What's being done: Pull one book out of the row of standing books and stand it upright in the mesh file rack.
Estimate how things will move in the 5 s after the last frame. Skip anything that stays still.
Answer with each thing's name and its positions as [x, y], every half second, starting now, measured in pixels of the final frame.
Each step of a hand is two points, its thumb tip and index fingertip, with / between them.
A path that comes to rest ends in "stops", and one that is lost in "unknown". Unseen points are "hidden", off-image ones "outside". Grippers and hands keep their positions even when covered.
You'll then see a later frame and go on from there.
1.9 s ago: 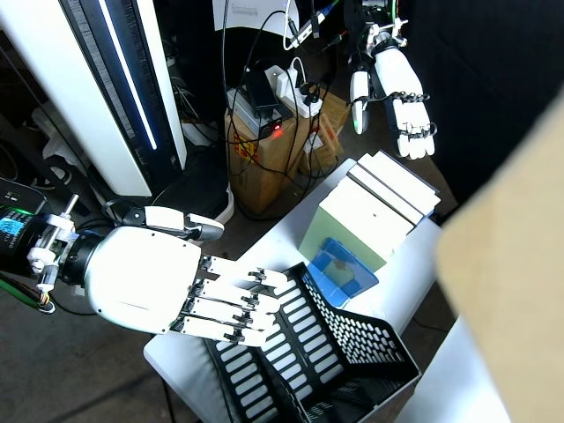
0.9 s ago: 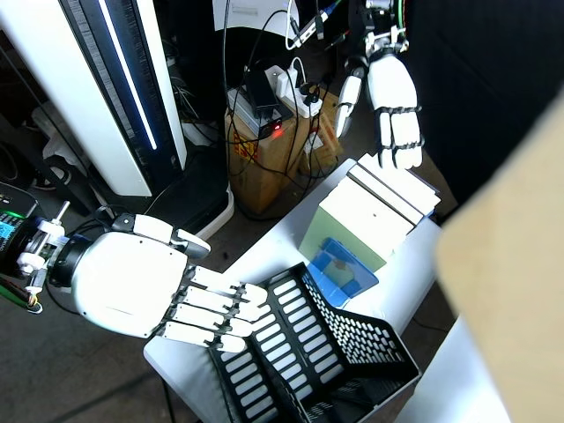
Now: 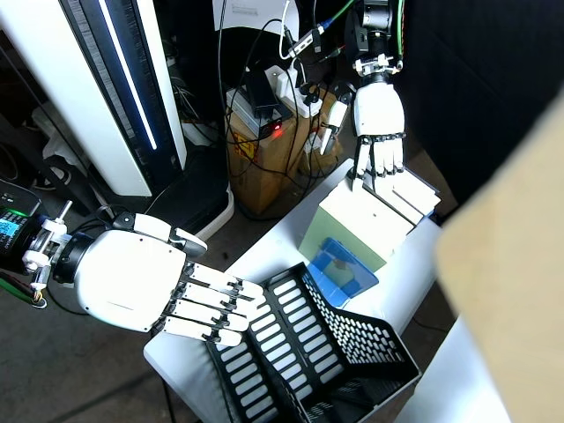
beige book: [363, 224] [358, 220] [353, 217] [344, 210] [337, 206] stops
black book: [375, 212] [375, 212] [375, 211] [372, 208] [367, 203] [366, 202] [366, 202] [366, 202] [366, 202] [366, 202] [371, 207]
left robot hand: [205, 249]/[262, 292] [205, 248]/[261, 292] [205, 248]/[259, 292] [204, 248]/[259, 291] [204, 249]/[258, 292] [205, 239]/[262, 275] [207, 225]/[268, 253] [211, 214]/[275, 233] [216, 213]/[278, 228] [216, 216]/[278, 232] [216, 217]/[279, 234]
right robot hand: [322, 153]/[356, 189] [311, 145]/[344, 182] [300, 136]/[332, 174] [286, 125]/[313, 163] [272, 115]/[299, 155] [285, 110]/[320, 147] [304, 107]/[348, 139] [311, 104]/[355, 136] [298, 107]/[328, 139] [295, 119]/[323, 150] [304, 129]/[339, 159]

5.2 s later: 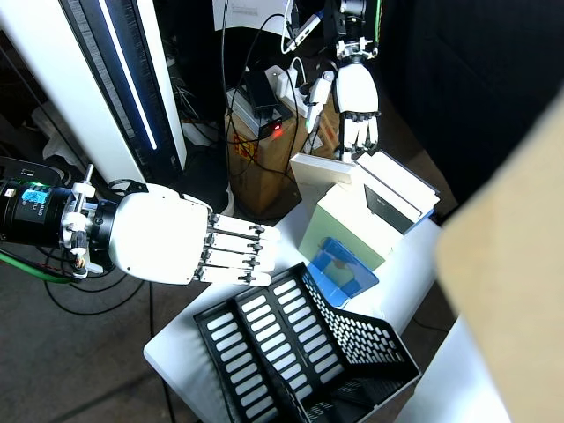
left robot hand: [216, 217]/[279, 234] [218, 208]/[278, 220] [261, 164]/[297, 163] [291, 158]/[314, 145] [307, 163]/[336, 145] [307, 165]/[343, 143] [306, 168]/[349, 141] [304, 172]/[349, 148] [302, 177]/[346, 157] [302, 179]/[344, 162] [300, 180]/[333, 166]
right robot hand: [308, 131]/[346, 161] [303, 123]/[323, 153] [324, 98]/[365, 127] [353, 90]/[405, 107] [369, 90]/[419, 103] [374, 88]/[422, 101] [380, 86]/[425, 98] [381, 86]/[426, 98] [381, 86]/[426, 98] stops

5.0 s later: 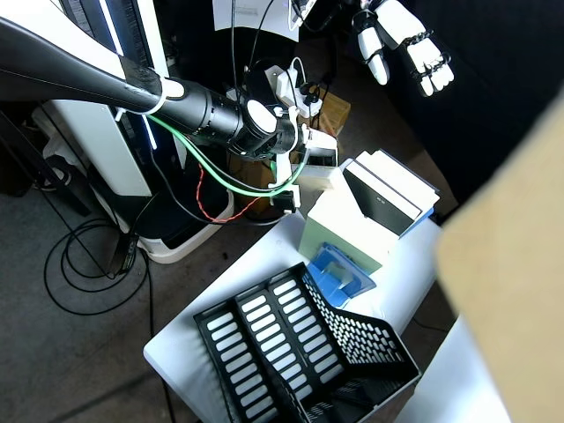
beige book: [328, 210] [331, 199] [333, 187] [345, 175] [359, 163] [350, 161] [316, 246] [328, 295] [337, 336] [337, 345] [337, 360]
left robot hand: [300, 180]/[333, 166] [300, 173]/[342, 152] [300, 165]/[352, 139] [311, 161]/[367, 131] [325, 157]/[384, 125] [324, 152]/[388, 129] [298, 226]/[358, 223] [312, 272]/[371, 268] [324, 311]/[381, 308] [332, 323]/[384, 327] [332, 337]/[382, 344]
right robot hand: [383, 84]/[429, 94] [384, 83]/[430, 93] [385, 81]/[431, 92] [386, 80]/[433, 90] [388, 79]/[435, 89] [388, 80]/[436, 89] [386, 83]/[434, 92] [383, 85]/[432, 95] [380, 87]/[429, 98] [378, 90]/[426, 102] [375, 94]/[424, 108]

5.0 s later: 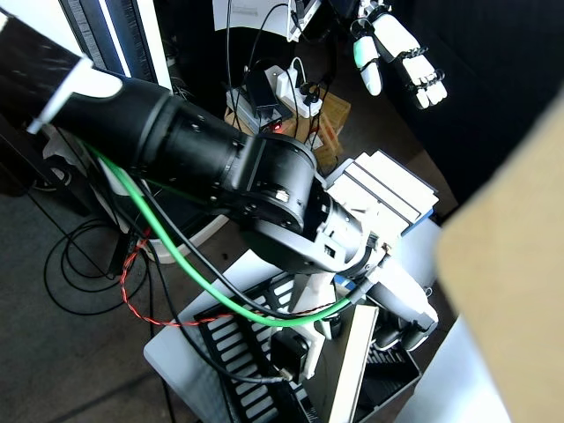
beige book: [337, 360] [333, 372] [332, 374] [329, 357] [326, 334] [326, 332] [326, 332] [326, 332] [326, 332] [326, 332] [326, 340]
left robot hand: [332, 337]/[382, 344] [327, 351]/[375, 365] [327, 353]/[402, 372] [321, 331]/[413, 352] [314, 304]/[420, 325] [298, 280]/[425, 285] [327, 252]/[417, 253] [313, 233]/[373, 230] [290, 221]/[331, 218] [287, 234]/[331, 239] [283, 243]/[329, 254]
right robot hand: [375, 94]/[424, 108] [373, 98]/[421, 113] [373, 98]/[421, 114] [372, 99]/[419, 114] [371, 99]/[418, 115] [370, 100]/[416, 116] [370, 97]/[416, 110] stops

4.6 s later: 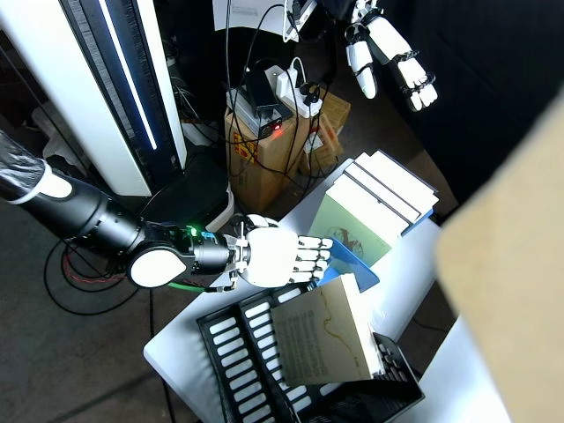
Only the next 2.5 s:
beige book: [326, 332] [326, 341] [327, 351] stops
left robot hand: [286, 236]/[331, 243] [282, 245]/[328, 256] [277, 254]/[324, 270] [265, 211]/[315, 218] [253, 189]/[316, 198] [242, 176]/[318, 185]
right robot hand: [371, 97]/[418, 109] [371, 97]/[418, 109] [371, 97]/[419, 109] [370, 96]/[418, 108] [365, 93]/[418, 107] [359, 90]/[420, 106]

